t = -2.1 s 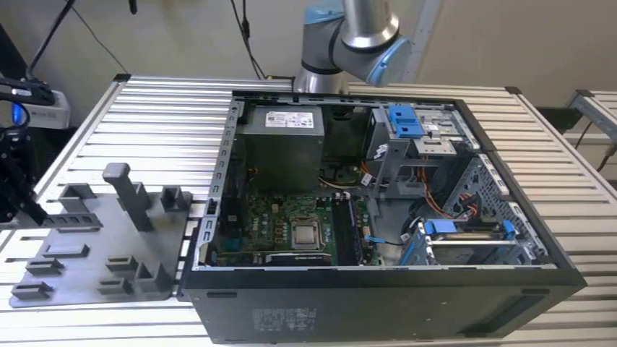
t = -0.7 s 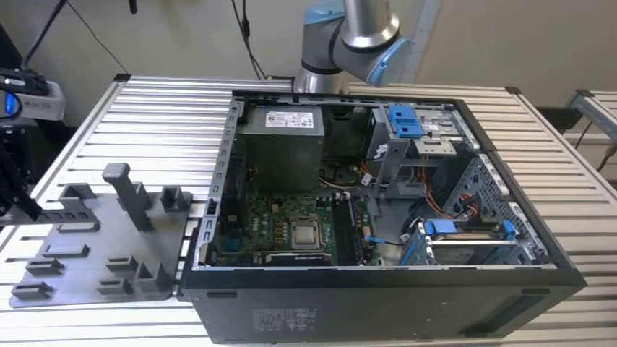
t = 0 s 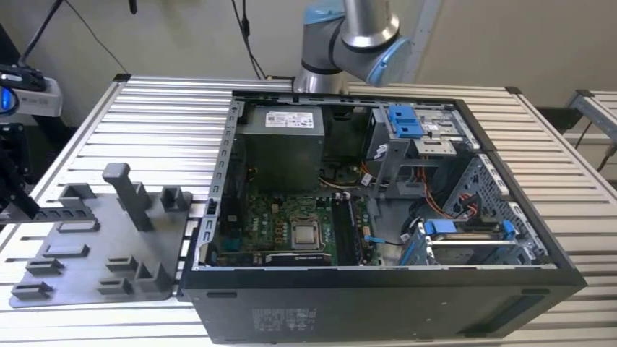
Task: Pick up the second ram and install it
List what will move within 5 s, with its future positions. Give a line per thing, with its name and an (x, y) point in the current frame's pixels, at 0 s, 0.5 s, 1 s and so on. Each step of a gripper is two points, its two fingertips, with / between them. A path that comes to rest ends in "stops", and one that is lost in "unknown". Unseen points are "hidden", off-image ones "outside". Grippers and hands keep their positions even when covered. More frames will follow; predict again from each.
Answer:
RAM stick: (39, 214) (37, 213) (36, 211) (33, 209) (31, 208) (30, 207) (27, 205) (23, 202) (21, 201) (18, 198) (14, 195)
gripper: (30, 215)/(28, 218) (28, 214)/(26, 217) (26, 212)/(24, 215) (24, 210)/(22, 213) (22, 209)/(20, 211) (21, 208)/(19, 211) (19, 206)/(17, 209) (14, 202)/(12, 205) (13, 201)/(11, 204) (11, 199)/(9, 202) (7, 195)/(5, 198)

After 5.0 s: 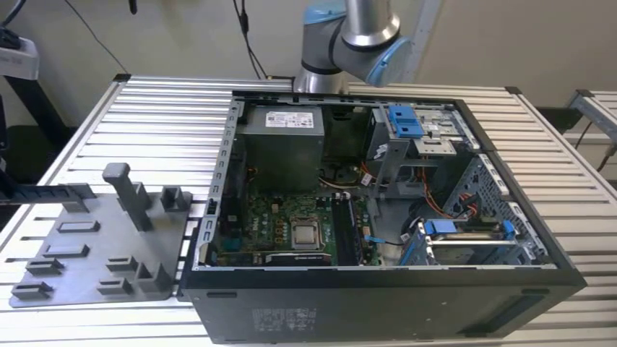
RAM stick: (14, 195) (10, 190) (5, 185) (1, 180) (0, 175) (0, 171) (0, 166) (0, 162) stops
gripper: (7, 195)/(5, 198) (2, 189)/outside outside outside outside outside outside outside outside outside outside

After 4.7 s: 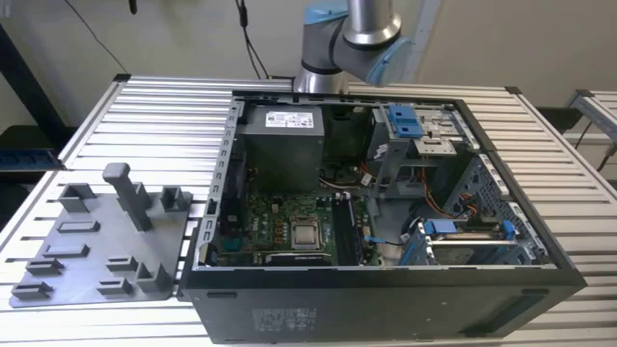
RAM stick: (0, 160) (0, 160) (8, 160) (21, 160) (35, 160) (49, 160) (63, 160) (79, 159) (97, 159) (118, 159) (135, 159)
gripper: outside outside (3, 160)/(1, 163) (18, 159)/(15, 162) (32, 159)/(29, 162) (46, 159)/(44, 162) (61, 159)/(59, 162) (77, 158)/(75, 161) (95, 158)/(94, 161) (114, 158)/(113, 161) (130, 158)/(129, 161)

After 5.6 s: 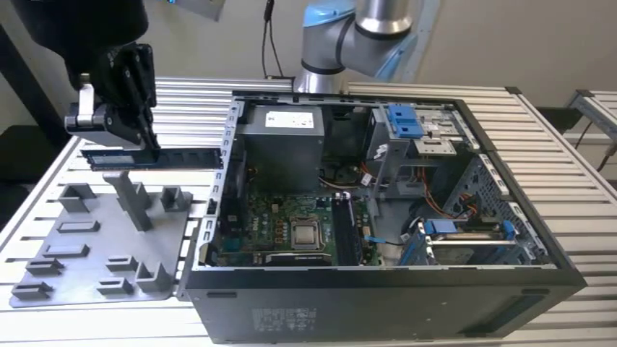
RAM stick: (152, 159) (171, 159) (189, 159) (208, 159) (223, 159) (242, 159) (254, 159) (264, 159) (275, 159) (285, 159) (293, 159)
gripper: (151, 157)/(150, 160) (168, 157)/(167, 160) (185, 157)/(184, 160) (202, 157)/(202, 160) (222, 156)/(222, 159) (240, 156)/(240, 159) (254, 156)/(254, 159) (263, 156)/(263, 159) (272, 156)/(272, 159) (281, 156)/(281, 159) (289, 156)/(289, 159)

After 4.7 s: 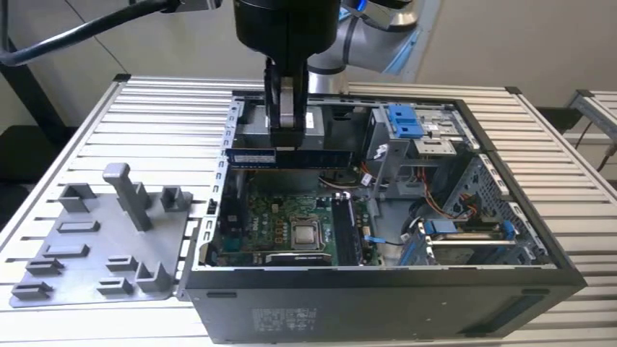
RAM stick: (289, 159) (295, 159) (303, 159) (312, 159) (321, 159) (337, 159) (349, 159) (359, 159) (364, 159) (369, 159) (374, 159)
gripper: (285, 156)/(285, 159) (292, 156)/(292, 159) (300, 156)/(300, 159) (307, 156)/(307, 159) (316, 156)/(316, 159) (331, 156)/(332, 159) (345, 156)/(346, 159) (354, 156)/(354, 159) (359, 156)/(360, 158) (363, 156)/(364, 158) (368, 156)/(369, 158)

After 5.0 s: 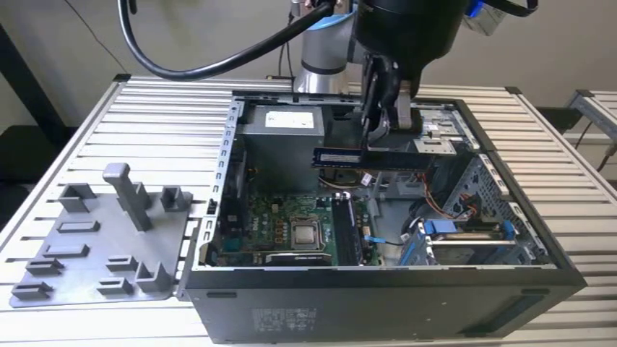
RAM stick: (374, 159) (374, 158) (373, 153) (372, 146) (371, 140) (370, 135) (370, 130) (369, 125) (369, 120) (368, 116) (367, 110)
gripper: (368, 156)/(369, 158) (369, 156)/(370, 158) (368, 151)/(369, 154) (366, 143)/(366, 145) (364, 136)/(364, 138) (365, 132)/(365, 134) (366, 129)/(367, 131) (367, 126)/(368, 128) (366, 121)/(367, 123) (363, 113)/(364, 115) (361, 108)/(362, 110)

